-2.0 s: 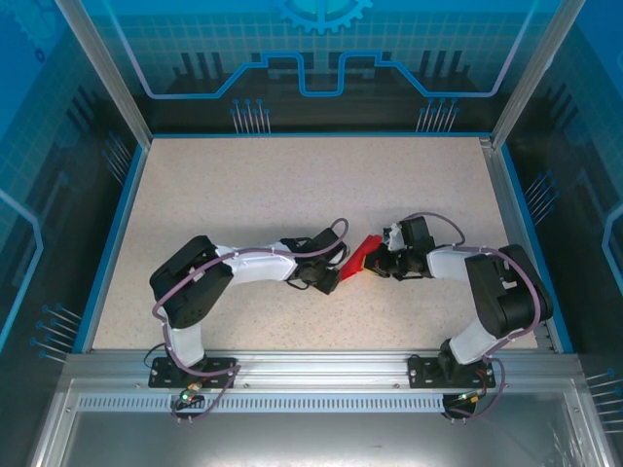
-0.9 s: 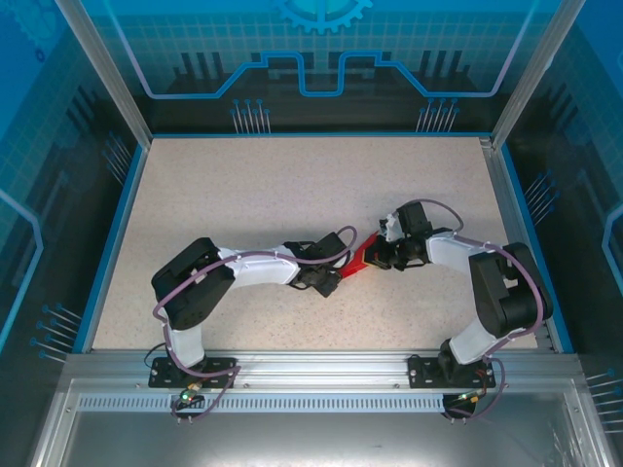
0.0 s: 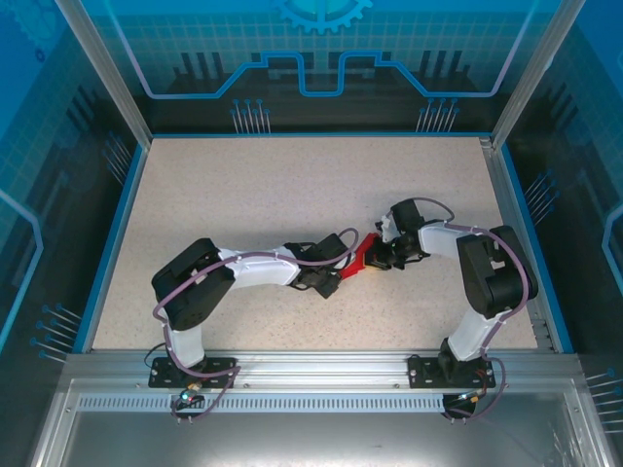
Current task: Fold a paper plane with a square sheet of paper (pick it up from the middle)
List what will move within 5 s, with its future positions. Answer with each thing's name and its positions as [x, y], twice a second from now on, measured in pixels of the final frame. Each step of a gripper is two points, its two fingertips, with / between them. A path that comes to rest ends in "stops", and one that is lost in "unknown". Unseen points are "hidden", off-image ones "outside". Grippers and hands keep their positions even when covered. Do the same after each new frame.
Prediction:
robot's left gripper: [327, 279]/[331, 283] [328, 278]/[332, 281] [335, 273]/[337, 274] [340, 275]/[343, 276] [341, 276]/[344, 277] stops
robot's right gripper: [365, 264]/[365, 264] [365, 264]/[365, 264] [365, 264]/[365, 264] [365, 263]/[365, 263] [365, 262]/[365, 262] [364, 262]/[364, 262] [366, 258]/[370, 259] [365, 257]/[370, 259] [356, 254]/[357, 255] stops

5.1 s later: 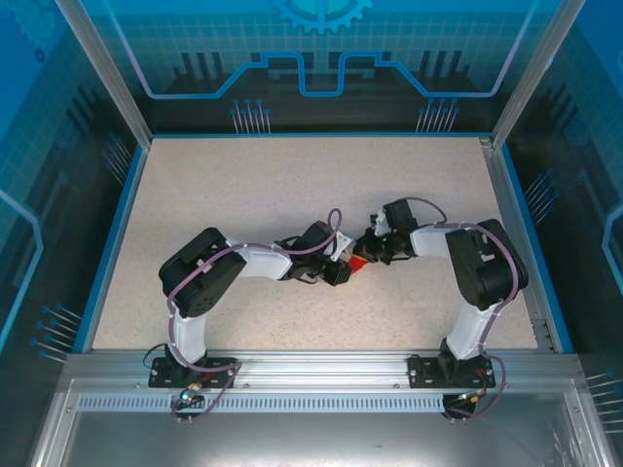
robot's left gripper: [346, 274]/[348, 276] [345, 273]/[347, 275] [344, 275]/[346, 276] [343, 273]/[344, 275] [340, 274]/[342, 275] [341, 274]/[343, 275] [338, 275]/[341, 277] [332, 280]/[334, 281] [328, 285]/[329, 286] [329, 282]/[329, 282] [336, 283]/[336, 283]
robot's right gripper: [354, 253]/[354, 253] [359, 248]/[359, 248] [368, 239]/[368, 239] [368, 232]/[368, 232] [374, 221]/[374, 221] [360, 241]/[360, 241] [345, 260]/[345, 260] stops

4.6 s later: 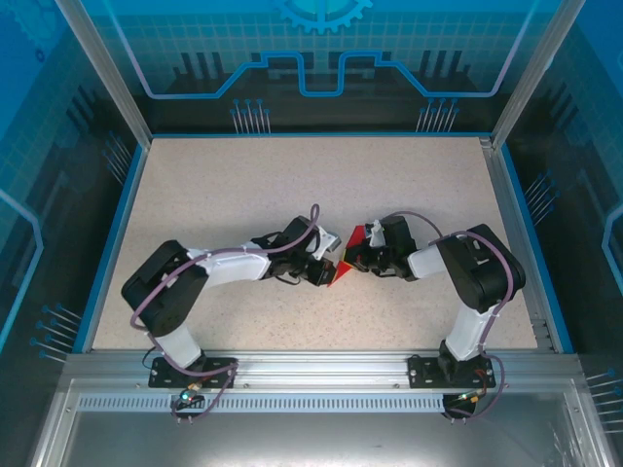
robot's left gripper: [334, 277]/[334, 277] [336, 283]/[336, 283] [331, 289]/[331, 289] [339, 267]/[343, 269] [342, 262]/[354, 268] [342, 263]/[354, 270] [344, 265]/[347, 267] [340, 259]/[340, 259] stops
robot's right gripper: [343, 260]/[343, 260] [343, 260]/[343, 260] [344, 260]/[344, 260] [351, 258]/[355, 260] [388, 252]/[396, 258] [395, 259]/[403, 267] [392, 261]/[400, 269] [370, 258]/[379, 268] [355, 253]/[364, 265] [349, 251]/[359, 264] [345, 246]/[353, 259]

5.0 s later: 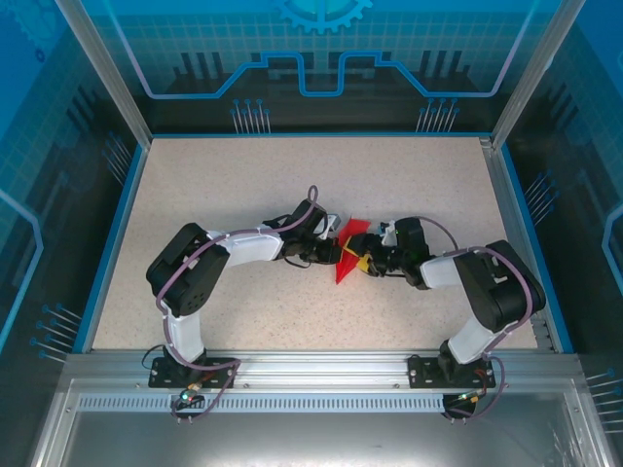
red paper plane: [351, 245] [350, 241] [348, 240] [348, 241] [340, 246] [324, 255] [313, 257] [311, 254] [318, 251] [327, 248] [329, 245]
robot's left gripper: [339, 258]/[339, 258] [338, 255]/[338, 255] [338, 254]/[339, 254] [336, 253]/[341, 253] [316, 242]/[328, 242] [301, 203]/[314, 204] [312, 234]/[322, 233] [308, 236]/[320, 236] [270, 203]/[287, 203] [262, 227]/[283, 226] [251, 222]/[281, 222]
robot's right gripper: [345, 246]/[353, 259] [344, 253]/[348, 259] [343, 251]/[344, 253] [345, 254]/[346, 254] [344, 259]/[344, 259] [341, 269]/[341, 269] [337, 260]/[337, 260] [336, 255]/[336, 255] [343, 252]/[343, 252] [336, 257]/[339, 257] [332, 250]/[347, 248]

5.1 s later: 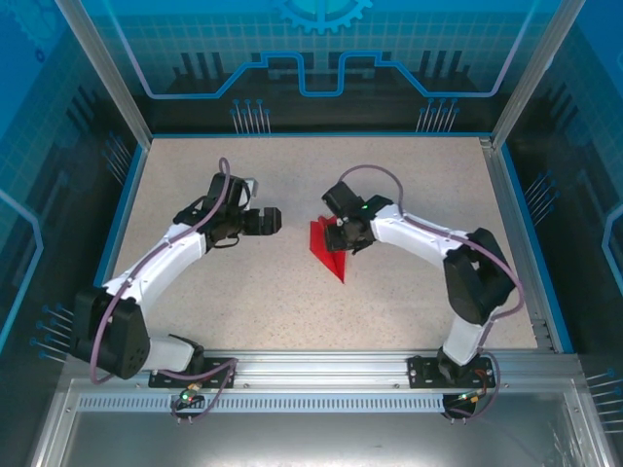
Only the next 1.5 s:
robot's left gripper: [244, 220]/[275, 220] [201, 221]/[235, 217] [204, 219]/[236, 217] [204, 212]/[237, 211]
robot's right gripper: [333, 244]/[350, 242] [370, 233]/[396, 225] [405, 220]/[439, 216] [399, 220]/[431, 215]

